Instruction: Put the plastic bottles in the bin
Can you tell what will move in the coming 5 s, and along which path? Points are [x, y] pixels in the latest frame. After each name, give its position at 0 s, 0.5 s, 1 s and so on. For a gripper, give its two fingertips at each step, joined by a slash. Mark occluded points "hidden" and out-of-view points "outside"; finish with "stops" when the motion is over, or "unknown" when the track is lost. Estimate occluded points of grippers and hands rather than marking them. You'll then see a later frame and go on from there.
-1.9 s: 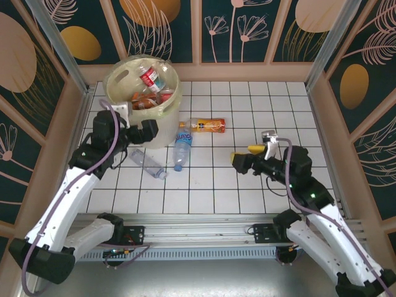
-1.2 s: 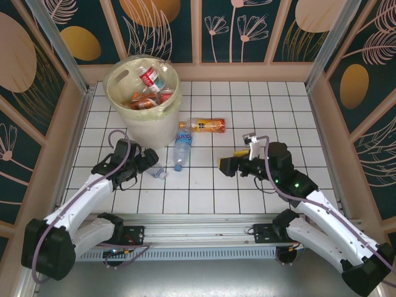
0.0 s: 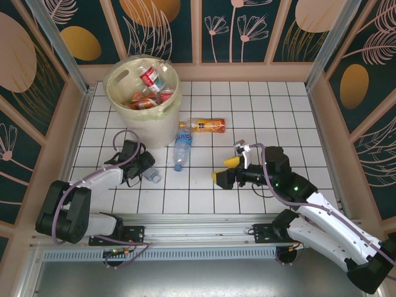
clear plastic bottle: [144, 166] [135, 165] [115, 151] [92, 111] [99, 82] [117, 75] [127, 81] [126, 82] stops
robot's left gripper: [137, 168]/[149, 160] [132, 164]/[141, 157] [110, 153]/[120, 145] [76, 102]/[90, 93] [88, 67]/[103, 60] [113, 68]/[126, 61] [126, 79]/[139, 72] [123, 77]/[140, 68] [104, 68]/[129, 59] [136, 117]/[155, 118] [148, 142]/[161, 150]
robot's right gripper: [212, 174]/[224, 163] [218, 173]/[230, 161] [234, 165]/[249, 152] [244, 167]/[258, 154] [243, 168]/[258, 154] [242, 168]/[257, 155] [242, 168]/[257, 155] [242, 168]/[256, 155] [241, 166]/[256, 154] [227, 155]/[245, 153] [202, 160]/[219, 161]

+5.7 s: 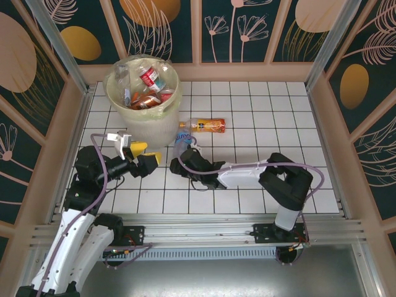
blue-label water bottle: [182, 148] [181, 148] [180, 147] [183, 148] [185, 148] [187, 147] [192, 146] [198, 146] [201, 147] [200, 149] [198, 152]
robot's left gripper: [147, 144]/[160, 153] [147, 144]/[160, 153] [147, 144]/[160, 153] [147, 144]/[160, 153] [147, 144]/[160, 153] [147, 144]/[160, 153] [147, 144]/[160, 153] [146, 144]/[160, 149] [158, 151]/[168, 150] [181, 151]/[191, 149] [191, 148]/[197, 147]
robot's right gripper: [174, 164]/[185, 167] [170, 163]/[181, 166] [172, 162]/[183, 166] [178, 162]/[189, 165] [178, 163]/[190, 165] [180, 163]/[192, 166] [184, 164]/[192, 166] [195, 169]/[202, 170] [200, 167]/[207, 166] [200, 176]/[206, 173] [199, 179]/[205, 176]

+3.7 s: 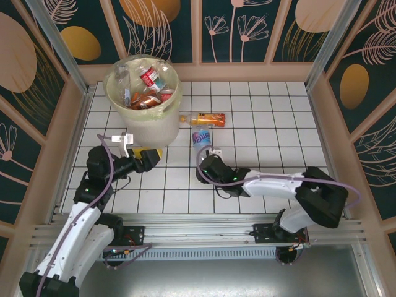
blue-label water bottle: [202, 146] [201, 148] [199, 150] [197, 152] [197, 153] [186, 124] [176, 97] [164, 93] [153, 88] [143, 87] [140, 88]
robot's left gripper: [149, 149]/[161, 150] [168, 151]/[178, 148] [188, 150]/[196, 148] [190, 148]/[196, 146] [190, 147]/[198, 144] [188, 140]/[193, 138] [163, 87]/[174, 84] [135, 67]/[149, 61] [129, 69]/[143, 63] [135, 82]/[153, 75] [124, 81]/[146, 75]
robot's right gripper: [200, 169]/[207, 169] [200, 171]/[207, 168] [199, 179]/[205, 175] [199, 179]/[205, 176] [200, 180]/[205, 177] [198, 181]/[210, 173] [210, 167]/[226, 155] [219, 158]/[238, 146] [217, 157]/[236, 146] [216, 148]/[235, 140] [214, 139]/[231, 132]

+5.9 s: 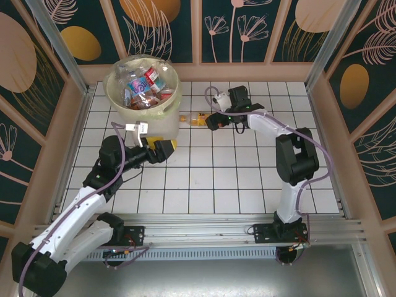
orange-label bottle: [204, 119] [204, 119] [203, 117] [203, 119] [202, 119] [210, 128] [211, 130] [212, 133] [210, 134] [192, 114] [168, 87]
robot's left gripper: [163, 139]/[175, 141] [173, 144]/[184, 147] [179, 146]/[189, 149] [179, 146]/[190, 149] [178, 144]/[188, 147] [184, 147]/[195, 150] [192, 143]/[202, 144] [203, 129]/[211, 129] [206, 126]/[210, 125] [187, 79]/[195, 79] [151, 52]/[164, 51]
robot's right gripper: [209, 122]/[224, 113] [206, 114]/[221, 104] [203, 121]/[216, 111] [207, 133]/[219, 125] [205, 129]/[214, 123] [212, 139]/[221, 135] [216, 145]/[225, 143] [213, 151]/[220, 148] [212, 155]/[219, 150] [216, 153]/[224, 143] [218, 156]/[227, 146]

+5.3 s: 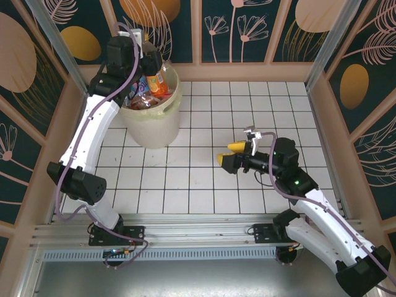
blue-label water bottle: [140, 88] [137, 92] [133, 96] stops
orange-label bottle: [153, 70] [156, 79] [155, 84] [153, 84] [152, 85] [149, 88] [146, 90] [149, 88] [152, 85] stops
robot's left gripper: [143, 56]/[156, 55] [149, 71]/[162, 69] [138, 72]/[158, 68] [130, 60]/[150, 57] [123, 65]/[141, 63] [104, 64]/[125, 61] [110, 82]/[123, 81] [114, 82]/[124, 80] [114, 82]/[128, 79] [108, 92]/[131, 89] [119, 131]/[141, 129]
robot's right gripper: [218, 156]/[228, 147] [218, 155]/[229, 146] [218, 155]/[228, 146] [218, 155]/[229, 146] [219, 155]/[230, 146] [219, 154]/[230, 145] [219, 154]/[230, 146] [219, 154]/[231, 146] [220, 152]/[233, 144] [223, 148]/[237, 140] [233, 140]/[252, 137]

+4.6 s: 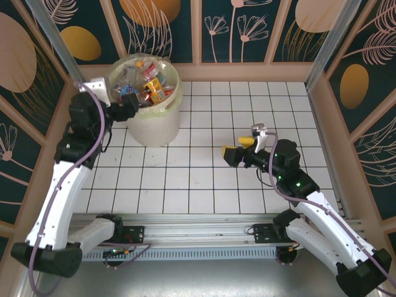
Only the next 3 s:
robot's left gripper: [108, 97]/[132, 94] [119, 134]/[141, 132] [109, 149]/[130, 141] [107, 137]/[130, 133] [102, 138]/[125, 134] [103, 136]/[125, 132] [105, 139]/[127, 135]
robot's right gripper: [223, 147]/[238, 140] [234, 142]/[253, 139] [254, 136]/[276, 139] [269, 136]/[291, 140] [268, 138]/[289, 142] [270, 132]/[291, 136] [271, 135]/[291, 139]

